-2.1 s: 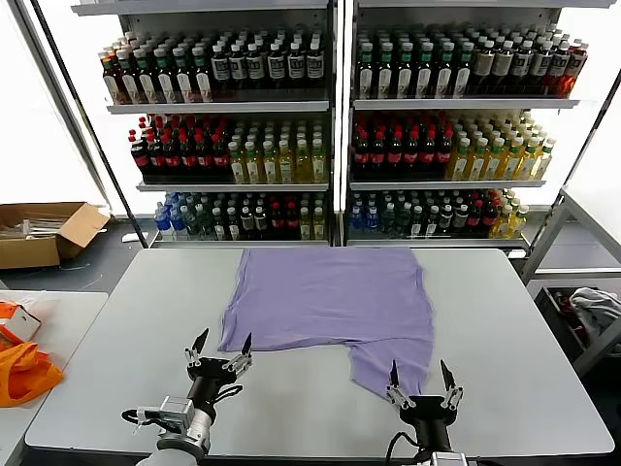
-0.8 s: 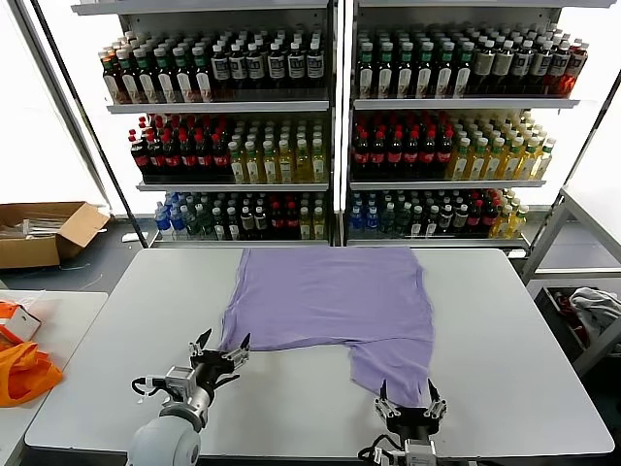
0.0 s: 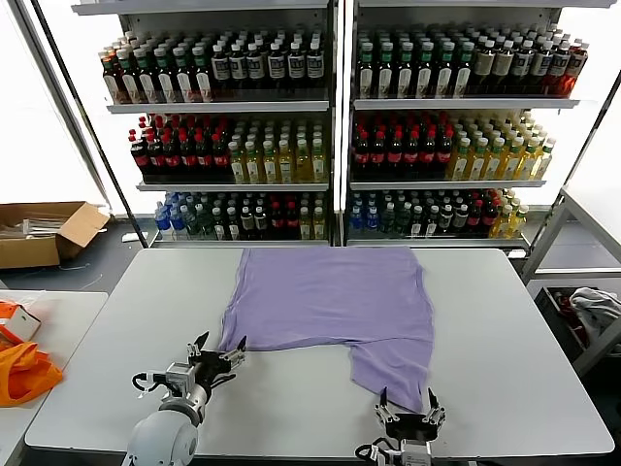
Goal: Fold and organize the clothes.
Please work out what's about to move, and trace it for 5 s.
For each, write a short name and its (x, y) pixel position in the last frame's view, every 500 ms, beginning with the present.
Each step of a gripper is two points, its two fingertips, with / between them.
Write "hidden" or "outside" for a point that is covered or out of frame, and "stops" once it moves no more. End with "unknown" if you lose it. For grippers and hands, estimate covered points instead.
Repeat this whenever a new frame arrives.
purple T-shirt: (335, 304) (335, 304) (336, 304) (336, 305) (335, 301) (333, 296) (331, 288) stops
robot's left gripper: (208, 334)/(244, 338) (216, 344)/(243, 346) (232, 349)/(238, 350) (236, 348)/(238, 348) (236, 326)/(238, 326) (236, 305)/(238, 305) (240, 287)/(242, 288) (245, 286)/(246, 286) (239, 289)/(249, 289) (228, 289)/(258, 292) (225, 297)/(259, 301)
robot's right gripper: (429, 393)/(386, 391) (427, 400)/(388, 397) (412, 400)/(400, 399) (407, 395)/(404, 394) (410, 362)/(407, 362) (417, 316)/(414, 316) (410, 286)/(407, 286) (403, 289)/(400, 289) (404, 275)/(385, 273) (431, 281)/(394, 273) (446, 308)/(408, 302)

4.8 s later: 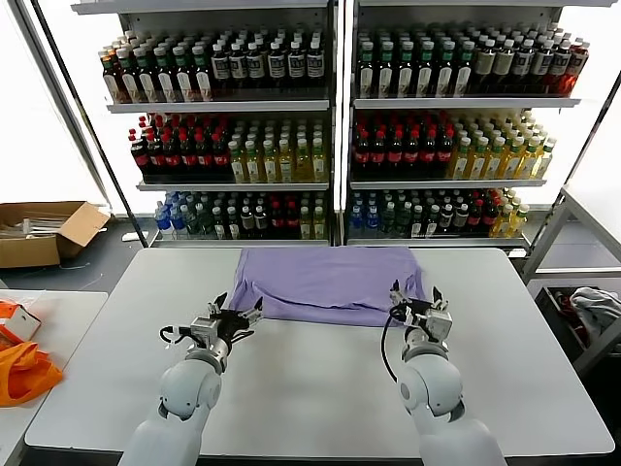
purple T-shirt: (331, 285) (331, 285) (331, 285) (331, 285) (332, 286) (334, 291) (331, 309) (329, 331) (329, 350) (330, 355) (330, 355)
robot's left gripper: (226, 294)/(260, 298) (221, 296)/(254, 300) (219, 295)/(252, 299) (223, 300)/(250, 303) (233, 308)/(241, 309) (240, 319)/(242, 319) (229, 336)/(231, 336) (219, 370)/(222, 370) (215, 387)/(218, 387) (215, 375)/(227, 377) (210, 341)/(246, 350)
robot's right gripper: (442, 299)/(405, 292) (446, 318)/(409, 313) (444, 321)/(408, 316) (435, 322)/(411, 319) (425, 331)/(421, 330) (423, 334)/(420, 334) (431, 346)/(427, 346) (438, 383)/(434, 382) (440, 404)/(437, 404) (454, 395)/(432, 393) (454, 353)/(411, 353)

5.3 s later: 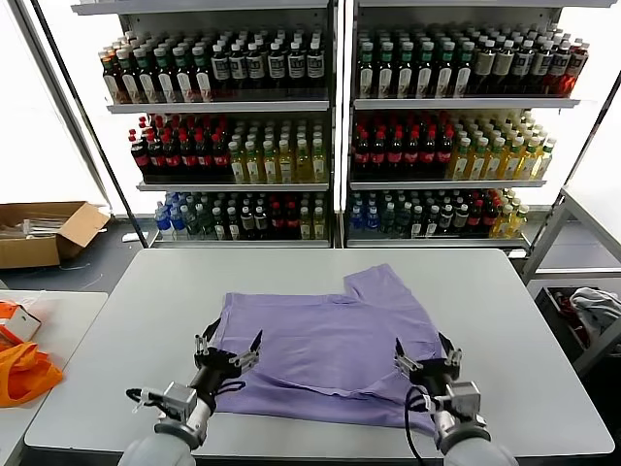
purple T-shirt: (330, 355) (330, 355) (330, 355) (330, 355) (326, 353) (323, 350) (324, 346) (322, 344) (321, 346) (321, 358) (324, 367)
robot's left gripper: (220, 319)/(259, 330) (228, 284)/(261, 294) (226, 278)/(257, 286) (222, 288)/(253, 295) (223, 296)/(250, 300) (236, 298)/(245, 300) (244, 294)/(246, 294) (238, 283)/(240, 283) (233, 287)/(235, 288) (240, 308)/(241, 309) (243, 333)/(245, 333)
robot's right gripper: (426, 316)/(386, 324) (406, 265)/(372, 273) (407, 255)/(375, 260) (405, 265)/(374, 267) (400, 276)/(372, 277) (390, 278)/(380, 278) (385, 274)/(383, 274) (388, 259)/(385, 259) (396, 273)/(393, 273) (412, 313)/(409, 313) (420, 340)/(418, 340)

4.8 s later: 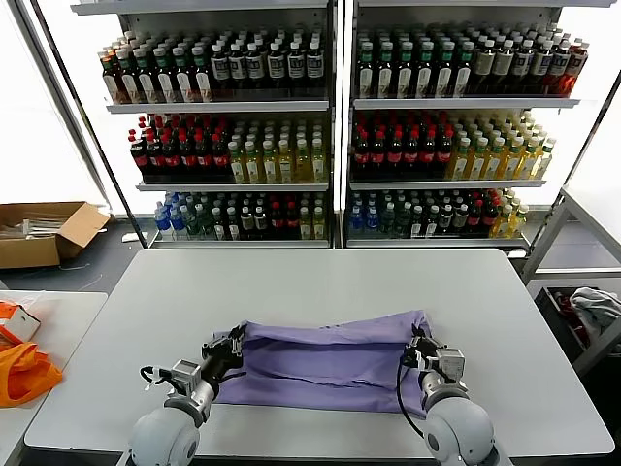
purple T-shirt: (323, 366) (325, 368) (326, 369) (327, 370) (327, 370) (327, 370) (326, 369) (312, 365) (251, 356) (211, 347) (222, 350)
robot's left gripper: (242, 324)/(244, 325) (244, 340)/(248, 341) (228, 337)/(253, 344) (213, 339)/(251, 346) (206, 345)/(245, 346) (207, 356)/(244, 354) (218, 355)/(238, 354) (218, 348)/(221, 348) (140, 316)/(144, 316) (97, 294)/(101, 294) (168, 310)/(171, 311)
robot's right gripper: (419, 331)/(416, 331) (419, 347)/(412, 347) (442, 350)/(412, 352) (474, 336)/(430, 337) (476, 330)/(431, 331) (473, 331)/(428, 332) (469, 326)/(425, 327) (472, 319)/(427, 319) (467, 312)/(422, 313) (465, 311)/(420, 311) (470, 317)/(424, 316)

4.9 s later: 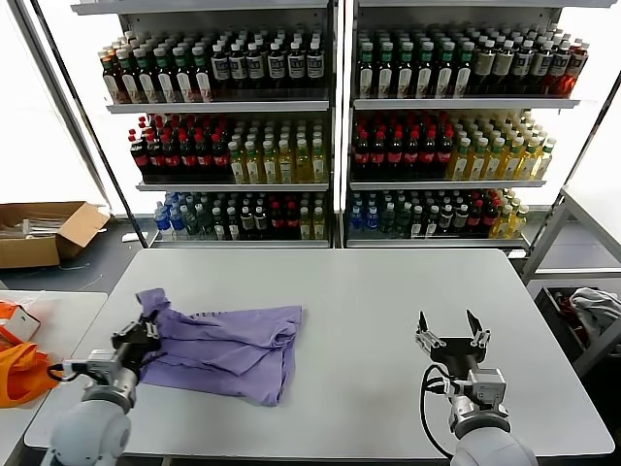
purple T-shirt: (220, 349) (228, 351) (236, 352) (243, 352) stops
robot's left gripper: (150, 308)/(154, 308) (225, 317)/(229, 318) (261, 324)/(265, 325) (274, 331)/(277, 331) (284, 333)/(303, 336) (243, 312)/(276, 307) (168, 319)/(206, 319) (174, 334)/(210, 333) (183, 344)/(215, 341) (197, 347)/(212, 345) (201, 338)/(203, 338)
robot's right gripper: (470, 315)/(424, 314) (474, 324)/(427, 323) (475, 334)/(429, 332) (472, 338)/(426, 337) (467, 337)/(421, 336) (454, 331)/(409, 332) (445, 330)/(401, 331) (446, 334)/(401, 335) (442, 338)/(398, 339) (441, 336)/(397, 338) (443, 333)/(399, 334)

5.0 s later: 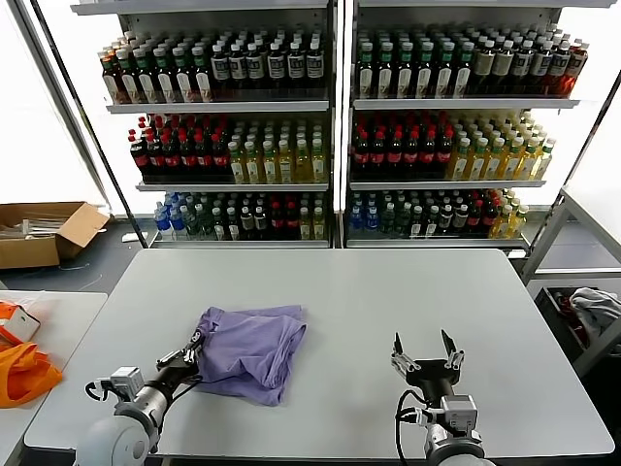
purple T-shirt: (245, 352) (197, 344) (101, 323) (136, 325) (216, 336) (257, 339) (269, 339) (269, 339) (269, 339) (268, 338) (286, 336)
robot's left gripper: (201, 338)/(203, 338) (162, 329)/(164, 329) (46, 290)/(49, 290) (136, 291)/(139, 291) (270, 324)/(272, 325) (303, 308)/(317, 311) (270, 301)/(304, 306) (243, 313)/(280, 318) (236, 323)/(274, 327) (235, 327)/(272, 331) (228, 329)/(266, 332)
robot's right gripper: (443, 333)/(399, 334) (442, 329)/(398, 331) (438, 327)/(395, 328) (449, 333)/(405, 333) (453, 346)/(409, 345) (437, 346)/(394, 346) (392, 341)/(355, 335) (345, 324)/(317, 308) (328, 325)/(305, 309) (320, 324)/(307, 316) (325, 323)/(323, 322)

